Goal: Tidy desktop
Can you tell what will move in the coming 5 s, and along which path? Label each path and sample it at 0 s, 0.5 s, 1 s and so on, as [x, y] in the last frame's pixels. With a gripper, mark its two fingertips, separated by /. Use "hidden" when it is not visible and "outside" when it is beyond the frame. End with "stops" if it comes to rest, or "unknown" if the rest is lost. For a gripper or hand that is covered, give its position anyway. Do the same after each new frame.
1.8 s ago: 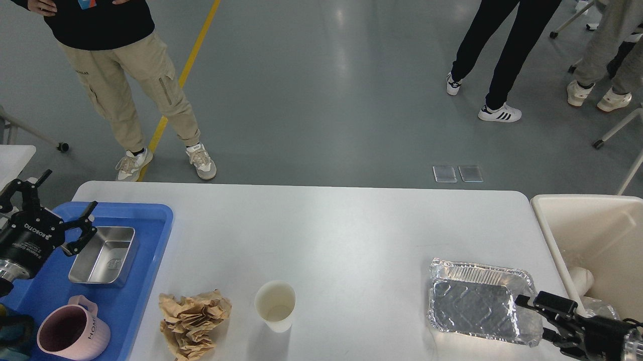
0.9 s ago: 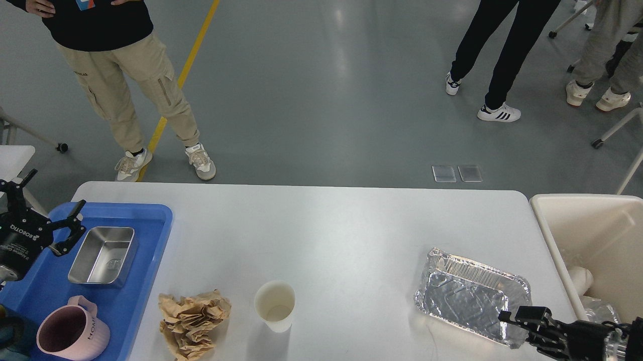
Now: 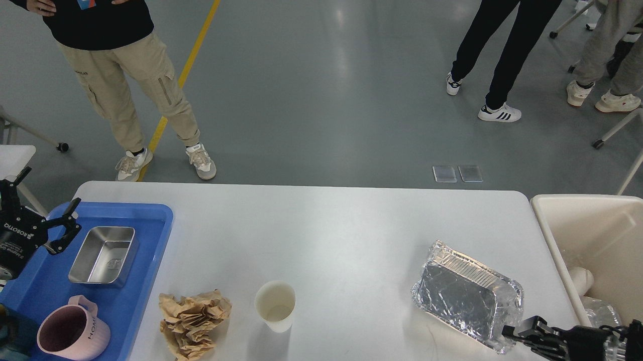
aluminum foil tray: [468, 297] [478, 276] [525, 264] [513, 243] [432, 235] [391, 230] [376, 226] [369, 221] [362, 216] [356, 211] [352, 211]
robot's left gripper: [34, 169]/[78, 197] [38, 169]/[82, 197] [42, 166]/[85, 195] [45, 165]/[87, 195] [42, 162]/[83, 193] [47, 168]/[85, 200] [52, 173]/[87, 206] [76, 199]/[99, 234] [18, 195]/[8, 237] outside outside
robot's right gripper: [499, 329]/[499, 329] [509, 308]/[509, 308] [567, 287]/[567, 287] [556, 262]/[556, 262] [467, 252]/[467, 252] [431, 253]/[431, 253] [416, 249]/[416, 249] [406, 248]/[406, 248] [402, 237]/[402, 237] [395, 232]/[395, 232] [393, 232]/[393, 232]

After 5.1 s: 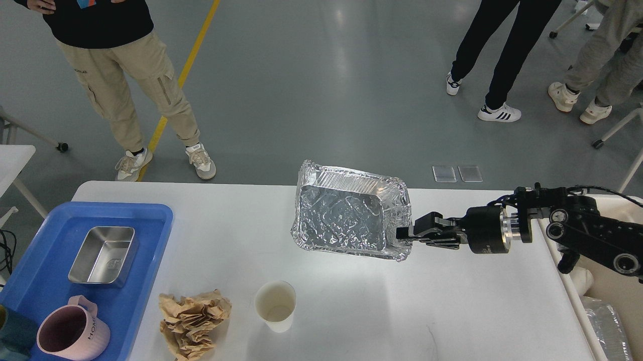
white paper cup: [275, 306] [275, 306] [275, 306] [275, 306] [275, 306] [272, 307] [266, 309] [241, 311] [210, 314] [198, 261] [188, 179]
robot's left gripper: outside [92, 174]/[53, 178] [184, 220]/[155, 200] [263, 272]/[246, 238] [271, 294]/[257, 259] [277, 290]/[273, 278] [267, 293]/[267, 293] [257, 294]/[257, 294] [219, 296]/[219, 295] [188, 272]/[188, 270] [183, 161]/[181, 159]

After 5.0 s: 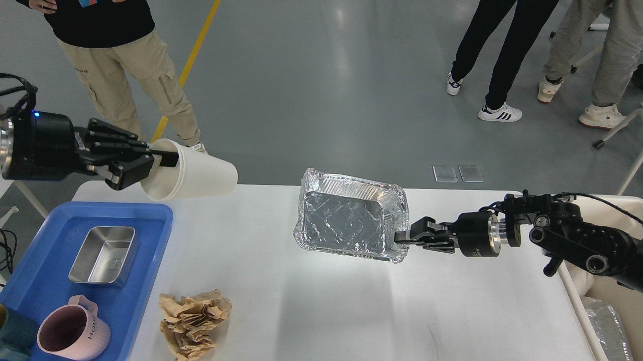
white paper cup: [187, 171] [263, 133] [324, 163] [369, 218] [362, 240] [362, 244] [362, 247] [363, 239] [368, 240] [365, 239] [362, 241]
robot's left gripper: [182, 149]/[181, 146] [263, 114]/[260, 111] [331, 145]/[329, 141] [357, 171]/[354, 164] [360, 171]/[342, 138] [290, 105]/[255, 89] [166, 108]/[137, 126] [65, 198]/[22, 215] [8, 209]/outside [19, 211]/outside [53, 218]/[10, 233]

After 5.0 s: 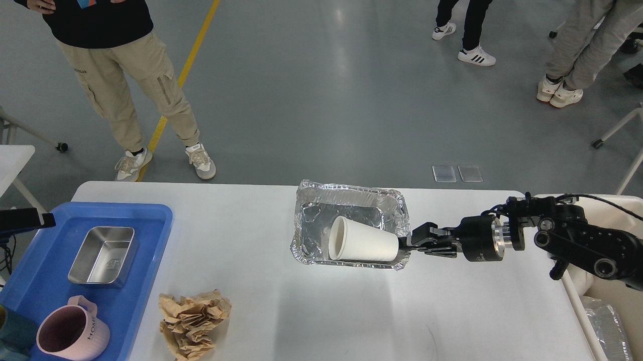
crumpled brown paper: [193, 324] [193, 324] [193, 324] [194, 324] [195, 325] [170, 336] [169, 312] [132, 268] [85, 187] [49, 180] [24, 170]
robot's left gripper: [52, 217]/[8, 234] [118, 243]/[80, 229] [182, 270]/[153, 244] [199, 318]/[180, 283] [211, 326]/[200, 304] [173, 337]/[173, 337] [173, 312]/[173, 312] [133, 267]/[133, 267] [91, 189]/[91, 189] [13, 157]/[13, 157] outside

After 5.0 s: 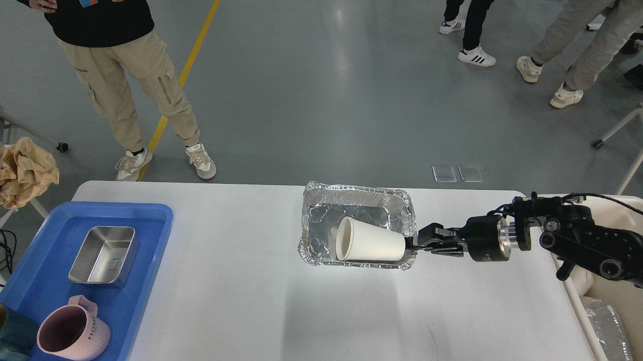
crumpled brown paper: [16, 173] [100, 140] [222, 111] [325, 135] [360, 162] [368, 171] [371, 175] [377, 178] [392, 187] [404, 195] [403, 196]
robot's left gripper: outside [85, 151]/[85, 150] [220, 101]/[220, 100] [332, 135]/[332, 132] [355, 166]/[354, 162] [367, 174]/[366, 170] [370, 189]/[368, 176] [372, 187]/[368, 168] [381, 191]/[372, 153] [388, 191]/[377, 147] [365, 139]/[342, 101]

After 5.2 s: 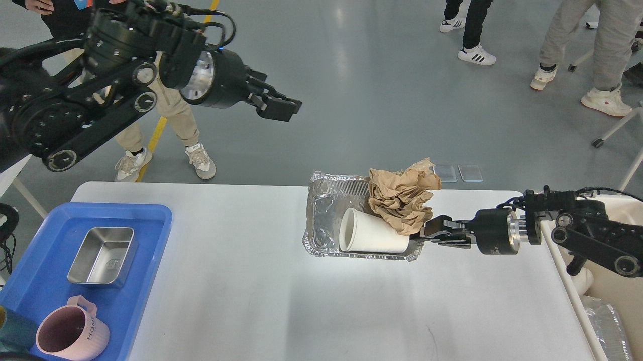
aluminum foil tray: [364, 218] [363, 220] [363, 220] [375, 218] [393, 212] [440, 201] [488, 190] [547, 194] [609, 219] [638, 255] [635, 278]
white paper cup: [373, 232] [370, 234] [370, 235] [381, 233] [398, 228] [443, 216] [489, 205] [544, 209] [605, 232] [636, 265] [632, 284]
crumpled brown paper: [403, 197] [401, 198] [400, 198] [412, 197] [431, 193] [484, 187] [538, 181] [599, 190] [642, 213] hidden hidden
robot's left gripper: [308, 104]/[275, 77] [153, 63]/[123, 78] [3, 38]/[29, 88] outside/[23, 131] outside/[49, 158] [23, 133]/[78, 162] [37, 143]/[92, 168] [36, 147]/[91, 172] [38, 147]/[93, 172] [41, 154]/[95, 179] [41, 157]/[95, 182]
robot's right gripper: [404, 233]/[404, 233] [403, 235]/[403, 235] [402, 236]/[402, 236] [405, 234]/[405, 234] [430, 231]/[430, 231] [479, 219]/[479, 219] [529, 221]/[529, 221] [581, 232]/[581, 232] outside outside outside

